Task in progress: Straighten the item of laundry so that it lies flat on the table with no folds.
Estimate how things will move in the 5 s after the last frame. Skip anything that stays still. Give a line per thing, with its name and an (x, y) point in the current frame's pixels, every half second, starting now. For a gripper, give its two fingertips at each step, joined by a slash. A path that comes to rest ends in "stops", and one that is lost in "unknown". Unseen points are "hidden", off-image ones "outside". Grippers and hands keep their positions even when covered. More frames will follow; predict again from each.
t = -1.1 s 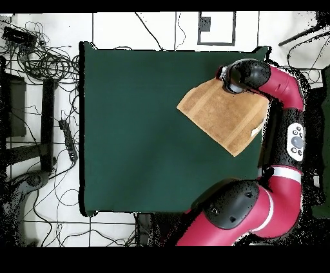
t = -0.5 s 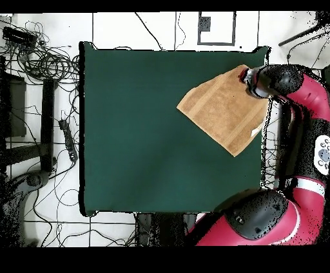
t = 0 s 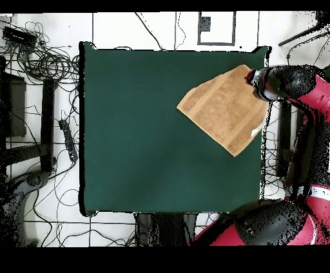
gripper: (248, 78)/(257, 82) (239, 79)/(248, 83) (226, 77)/(236, 80) (224, 80)/(234, 83) (219, 87)/(228, 89) (216, 91)/(225, 94) (216, 91)/(225, 93) (217, 91)/(226, 93) (228, 97)/(237, 99) (232, 104)/(241, 106) (220, 101)/(230, 103)

